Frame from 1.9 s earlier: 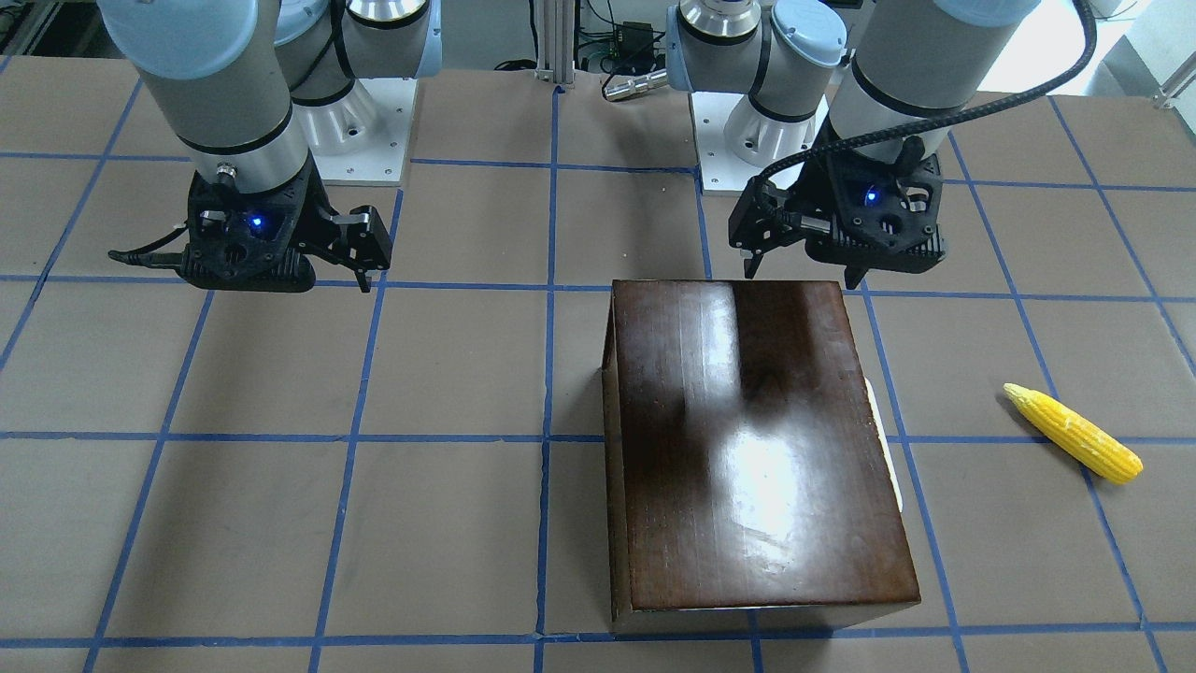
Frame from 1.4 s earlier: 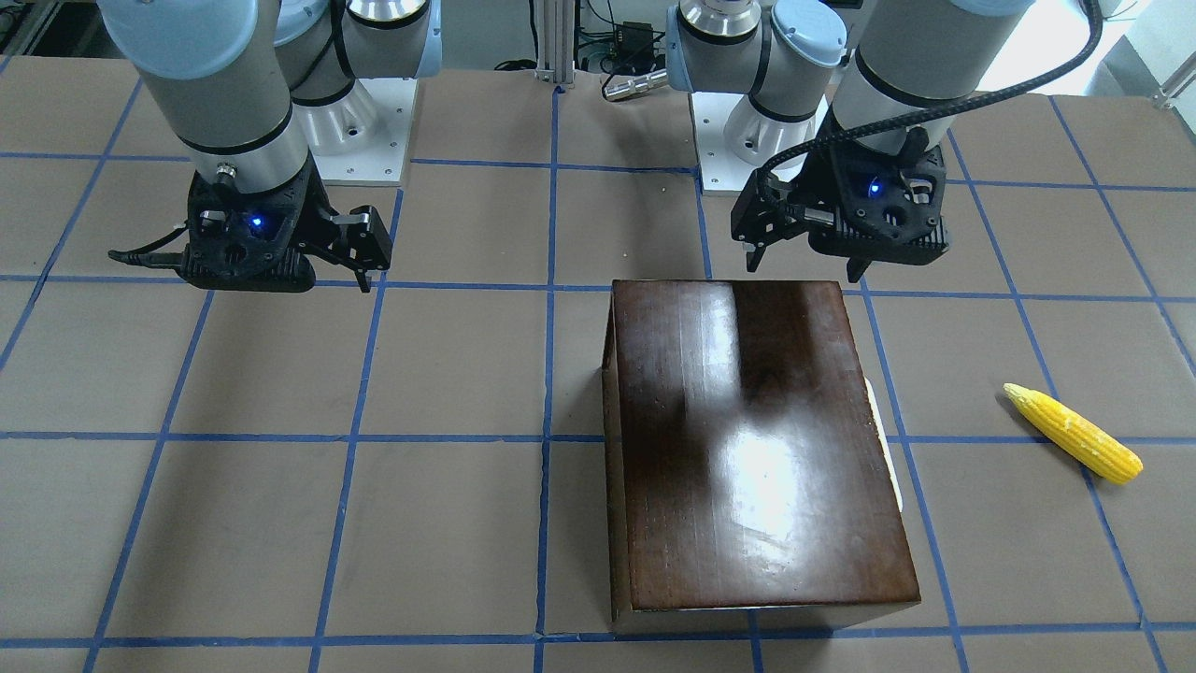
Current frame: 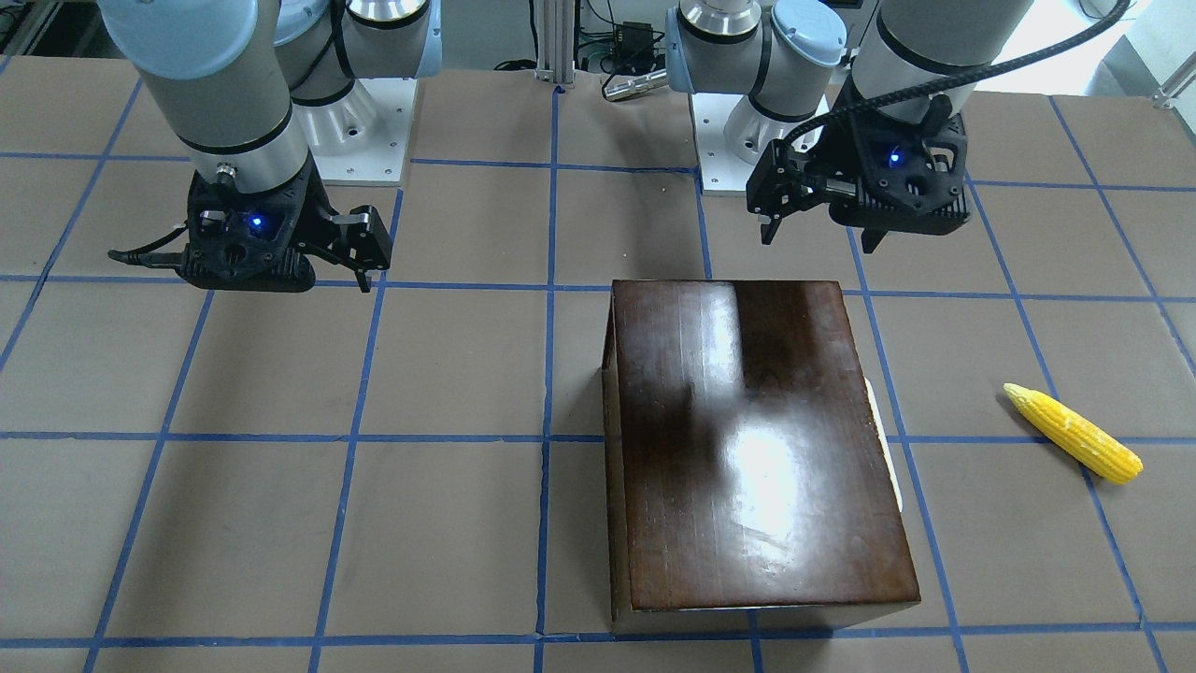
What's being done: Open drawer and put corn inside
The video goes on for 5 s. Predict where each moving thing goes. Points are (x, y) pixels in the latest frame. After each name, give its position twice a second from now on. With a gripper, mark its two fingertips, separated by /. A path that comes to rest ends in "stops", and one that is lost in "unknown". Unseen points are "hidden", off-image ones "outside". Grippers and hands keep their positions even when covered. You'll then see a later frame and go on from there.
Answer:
robot's left gripper: (860, 249)/(768, 240) (973, 261)/(884, 262) (1060, 291)/(980, 294) (1075, 360)/(1007, 356) (1034, 407)/(969, 393) (980, 437)/(917, 417) (948, 451)/(888, 430) (938, 462)/(880, 442) (930, 468)/(873, 447) (924, 470)/(868, 450) (920, 473)/(866, 453)

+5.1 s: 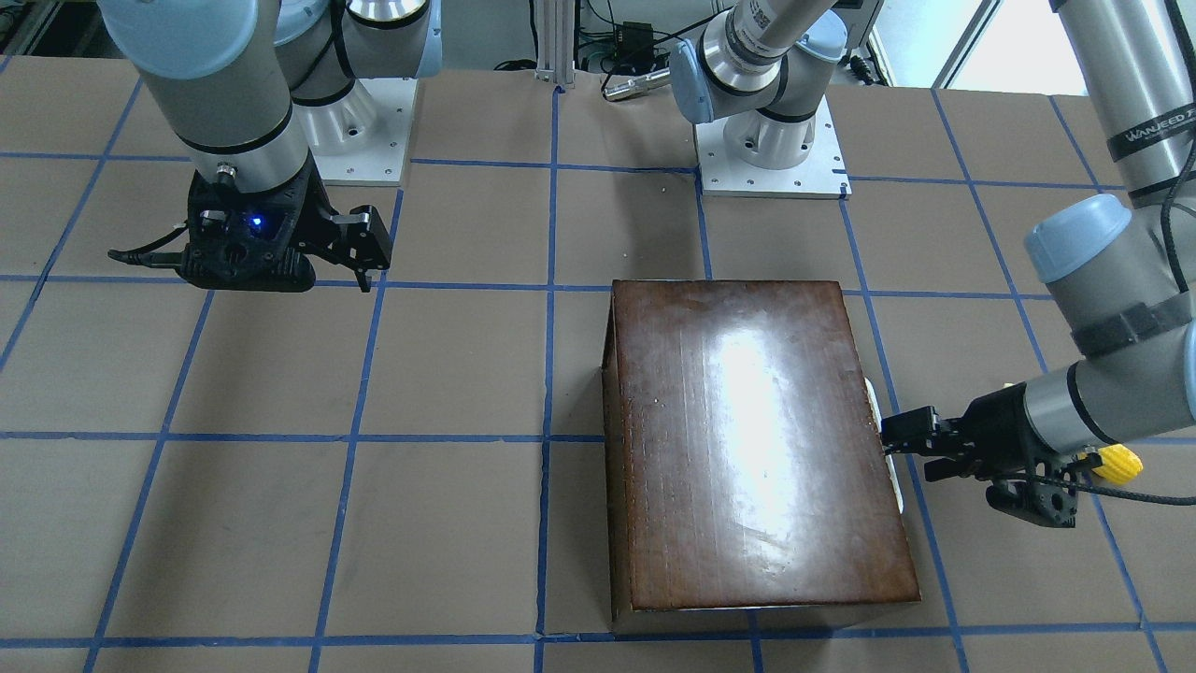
wooden drawer with white handle: (863, 443) (866, 443) (869, 443) (873, 443) (876, 443) (881, 443) (886, 443) (894, 443) (901, 443) (906, 443) (912, 442)
robot's left gripper: (921, 474)/(866, 454) (931, 481)/(874, 461) (939, 480)/(882, 460) (944, 479)/(887, 457) (946, 479)/(889, 457) (959, 479)/(901, 457) (965, 477)/(907, 453) (975, 475)/(917, 452) (988, 473)/(930, 450) (1001, 470)/(943, 447) (1016, 467)/(958, 443)

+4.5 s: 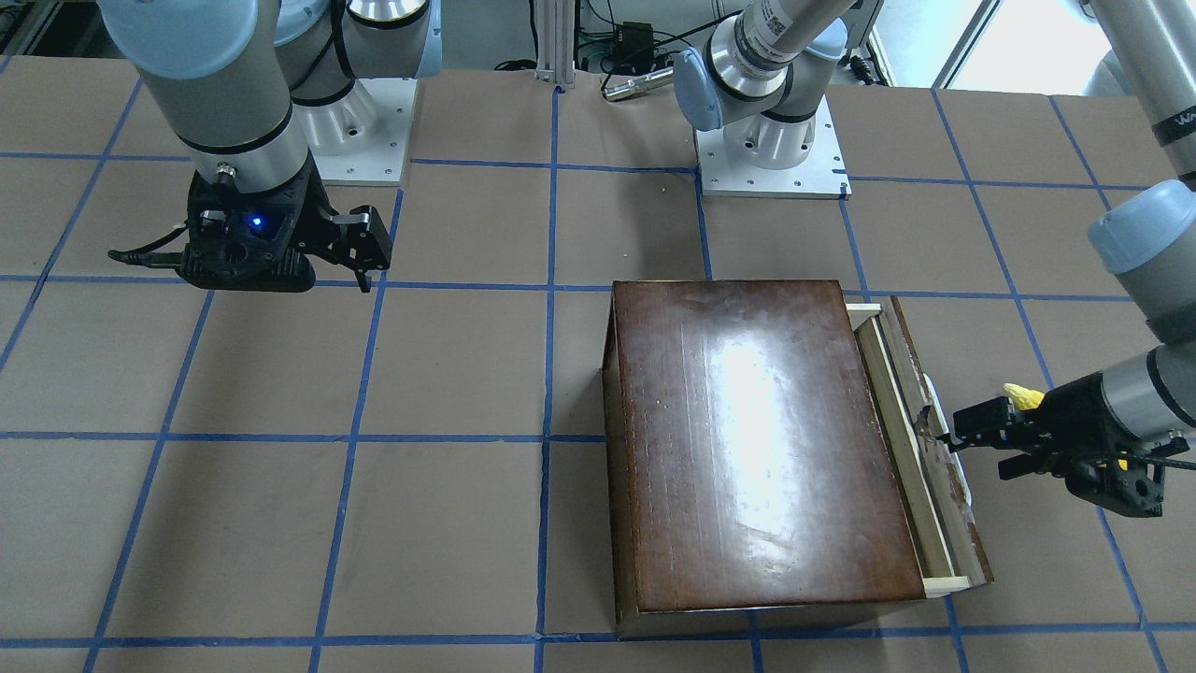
yellow corn cob: (1074, 434) (1074, 434) (1074, 434) (1074, 434) (1074, 434) (1075, 434) (1075, 432) (1076, 431) (1095, 423) (1125, 412) (1143, 403)
robot's left gripper: (1001, 470)/(944, 447) (1016, 467)/(958, 443) (1030, 466)/(972, 439) (1067, 450)/(1010, 427) (1112, 418)/(1061, 416) (1117, 400)/(1073, 424) (1105, 427)/(1067, 459) (1098, 427)/(1061, 459) (1092, 434)/(1073, 450) (1120, 428)/(1099, 441) (1159, 422)/(1138, 429)

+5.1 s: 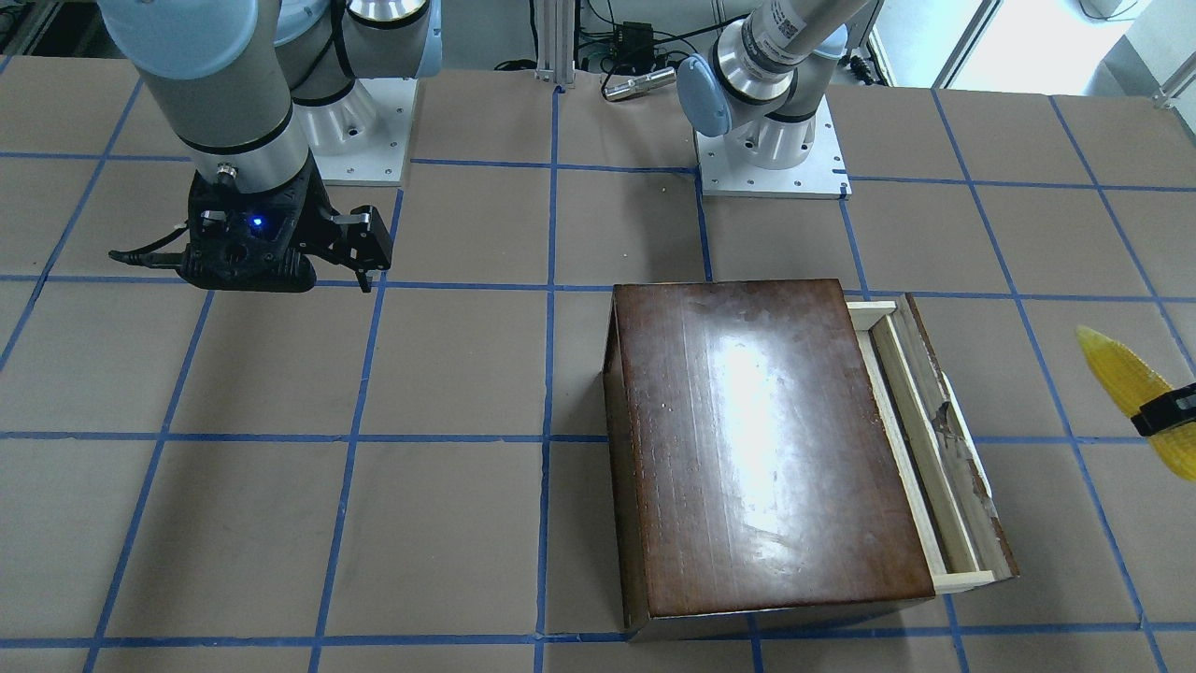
yellow corn cob: (1144, 402) (1064, 421) (987, 437) (953, 435) (925, 433) (925, 432) (919, 441) (911, 452) (904, 462) stops
robot's left gripper: (1157, 424)/(1136, 430) (1095, 447)/(1071, 448) (991, 461)/(965, 459) (943, 459)/(919, 457) (921, 456)/(899, 454) (919, 454)/(898, 453) (948, 455)/(895, 451) (969, 453)/(899, 447) (996, 425)/(916, 418) (943, 383)/(856, 374) (885, 329)/(793, 318)

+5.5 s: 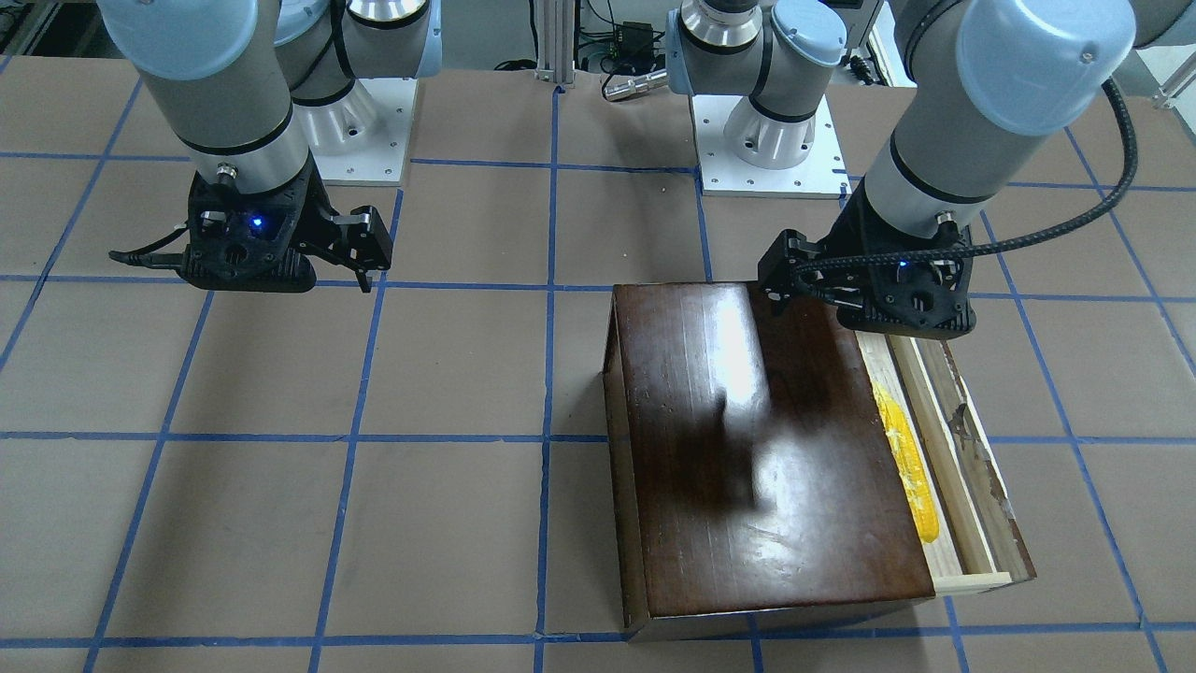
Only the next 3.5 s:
robot's left gripper: (863, 313)/(774, 303) (857, 300)/(770, 290) (862, 297)/(774, 288) (865, 292)/(777, 282) (866, 290)/(777, 280) (875, 288)/(785, 278) (882, 280)/(791, 271) (882, 271)/(791, 262)

